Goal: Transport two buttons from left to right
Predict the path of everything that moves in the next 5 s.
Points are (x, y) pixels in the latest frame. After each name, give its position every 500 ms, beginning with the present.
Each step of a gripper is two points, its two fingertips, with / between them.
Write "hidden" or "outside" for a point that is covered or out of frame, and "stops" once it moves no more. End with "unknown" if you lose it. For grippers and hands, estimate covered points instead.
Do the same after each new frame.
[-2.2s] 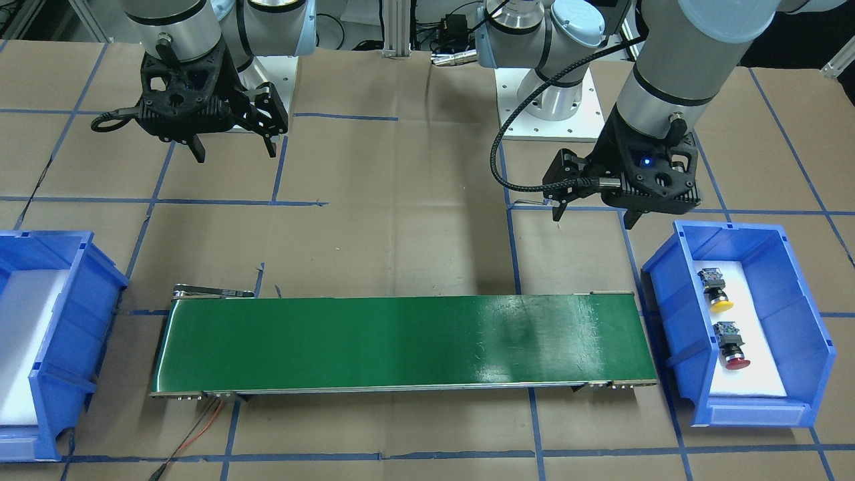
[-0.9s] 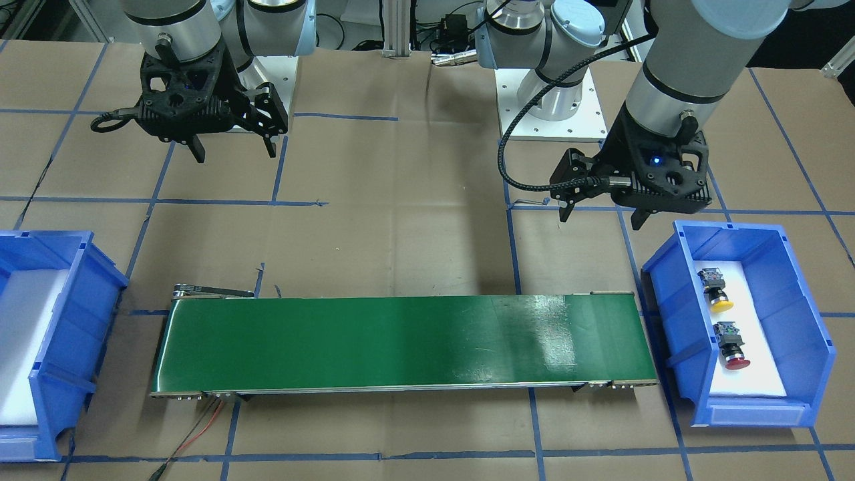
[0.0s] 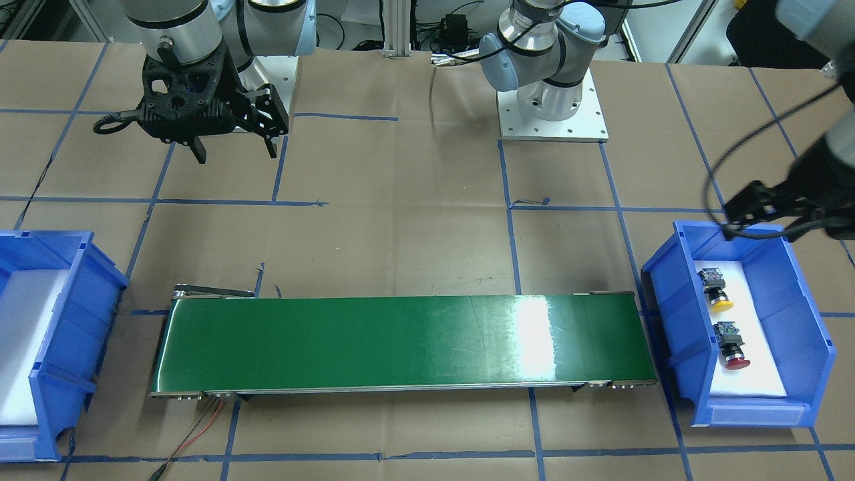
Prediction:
yellow push button: (716, 290) (716, 290) (716, 290) (716, 290) (716, 290) (717, 290) (717, 290) (731, 284) (760, 270) (744, 286) (728, 302)
robot's left gripper: (779, 238)/(721, 237) (833, 233)/(783, 235) (811, 257)/(763, 259) (773, 287)/(726, 286) (749, 296)/(703, 293) (739, 297)/(695, 294) (735, 302)/(699, 300) (725, 300)/(709, 300) (764, 283)/(747, 283) (778, 288)/(760, 287) (725, 319)/(704, 317)

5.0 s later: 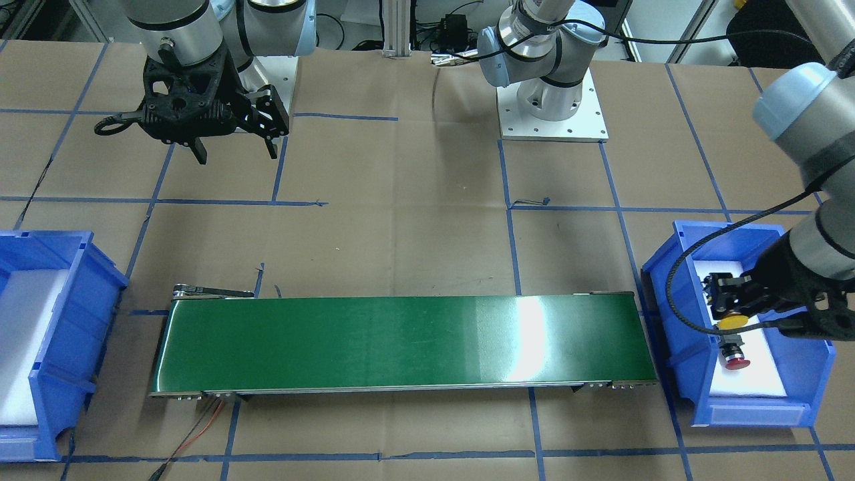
yellow push button: (727, 303) (662, 328) (616, 340) (589, 342) (575, 341) (563, 341) (551, 342) (538, 342) (525, 343) (512, 343) (499, 344)
robot's left gripper: (718, 320)/(697, 319) (649, 346)/(629, 346) (609, 351)/(590, 351) (604, 348)/(578, 349) (636, 340)/(581, 342) (666, 307)/(606, 307) (740, 303)/(680, 302) (803, 292)/(747, 290) (808, 302)/(756, 301) (791, 317)/(741, 316) (766, 339)/(717, 338)

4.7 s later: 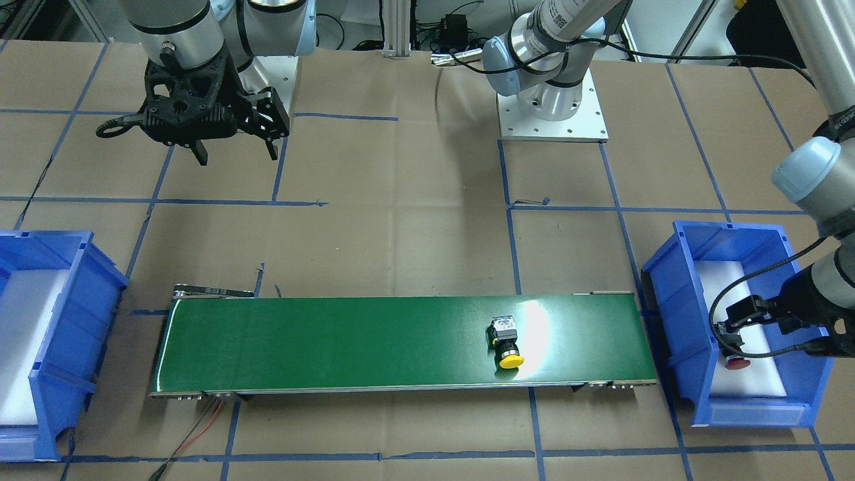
yellow push button: (505, 343) (493, 344) (481, 344) (468, 345) (455, 345) (443, 345) (431, 345) (418, 345) (405, 346) (392, 346) (381, 346)
red push button: (731, 345) (731, 345) (731, 345) (732, 344) (753, 335) (771, 315) (784, 298) (720, 315) (656, 333) (614, 343) (605, 342)
robot's left gripper: (779, 329)/(729, 328) (756, 345)/(708, 343) (751, 345)/(704, 343) (737, 343)/(715, 342) (761, 335)/(739, 334) (805, 301)/(780, 300) (789, 296)/(763, 295) (705, 315)/(678, 314) (640, 323)/(614, 323) (622, 347)/(598, 347) (612, 345)/(589, 345)
robot's right gripper: (273, 158)/(209, 162) (273, 158)/(209, 162) (273, 158)/(209, 162) (273, 158)/(209, 162) (273, 158)/(209, 162) (273, 158)/(209, 162) (273, 159)/(209, 163) (271, 168)/(205, 173) (270, 176)/(203, 180) (275, 194)/(209, 199) (280, 217)/(216, 222)

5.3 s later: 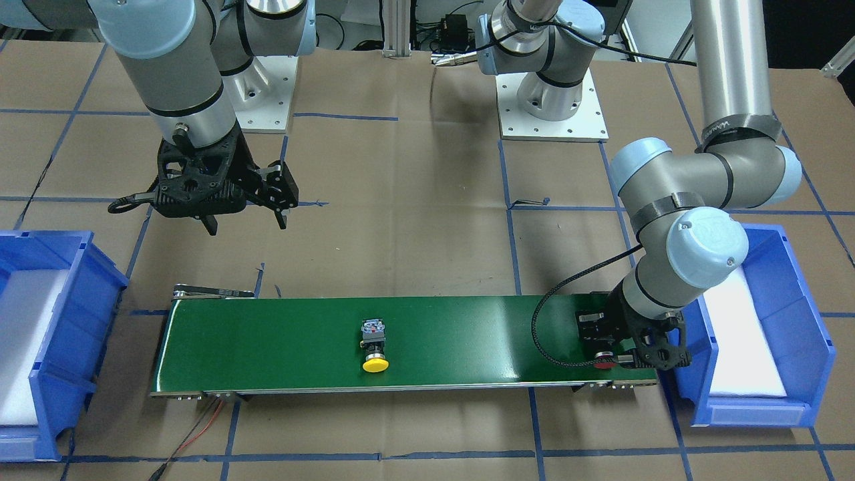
yellow push button: (374, 346) (359, 346) (345, 346) (331, 347) (317, 347) (304, 347) (291, 348) (279, 348) (266, 349) hidden hidden
red push button: (598, 342) (596, 341) (585, 340) (572, 340) (560, 340) (547, 341) (536, 341) (525, 342) (514, 342) (503, 342) (492, 342)
robot's left gripper: (609, 337)/(586, 338) (609, 335)/(585, 336) (632, 331)/(581, 333) (647, 283)/(591, 285) (640, 239)/(582, 240) (624, 217)/(565, 218) (621, 215)/(562, 215) (616, 214)/(556, 214) stops
robot's right gripper: (282, 234)/(219, 237) (288, 262)/(226, 263) (296, 274)/(236, 277) (300, 291)/(241, 294) (303, 304)/(246, 306) (304, 316)/(248, 318) (308, 325)/(254, 327) (303, 334)/(263, 335) (283, 337)/(259, 337) (151, 312)/(121, 311) outside

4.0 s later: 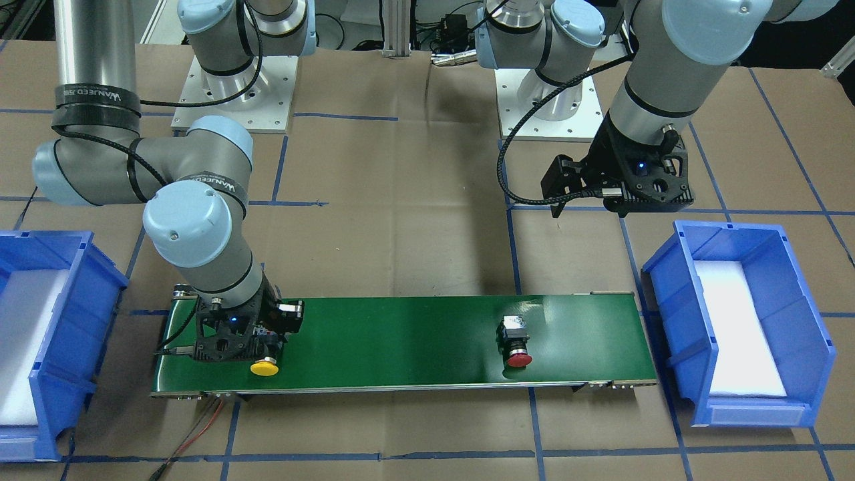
yellow push button: (266, 349) hidden hidden hidden hidden (37, 310) stops
red push button: (514, 342) (503, 342) (492, 342) (481, 342) (470, 343) (459, 343) (450, 343) (442, 343) (429, 343) (416, 343) (404, 344)
robot's right gripper: (282, 337)/(258, 337) (150, 311)/(119, 311) outside (15, 273)/outside (46, 292)/(22, 293) (53, 297)/(30, 298) (48, 295)/outside outside (52, 265)/outside (180, 266)/(109, 261) (217, 263)/(148, 257)

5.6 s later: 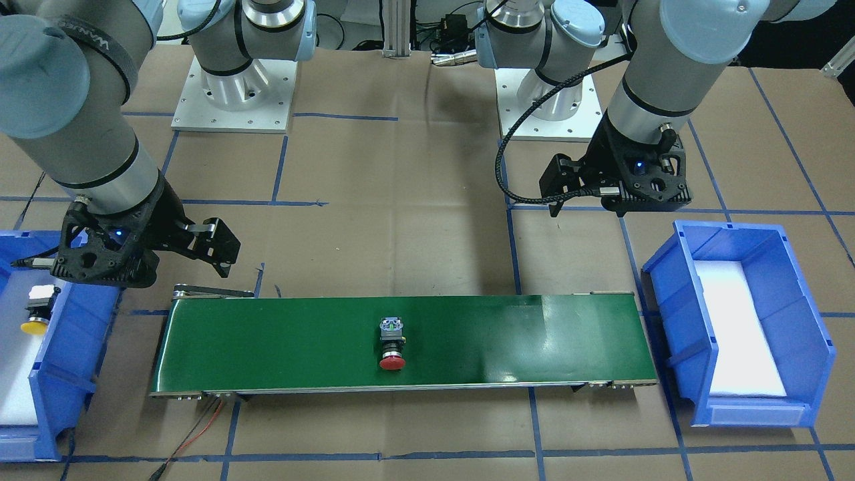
red push button: (391, 345) (381, 345) (369, 345) (358, 345) (346, 345) (333, 345) (320, 345) (307, 345) (294, 346) (281, 347) (268, 347)
robot's right gripper: (224, 271)/(158, 266) (226, 280)/(161, 274) (245, 301)/(181, 297) (276, 324)/(216, 323) (281, 327)/(222, 327) (282, 329)/(223, 328) (284, 331)/(226, 330) (286, 335)/(229, 335) (288, 340)/(232, 340) (290, 348)/(235, 347) (289, 352)/(239, 351)

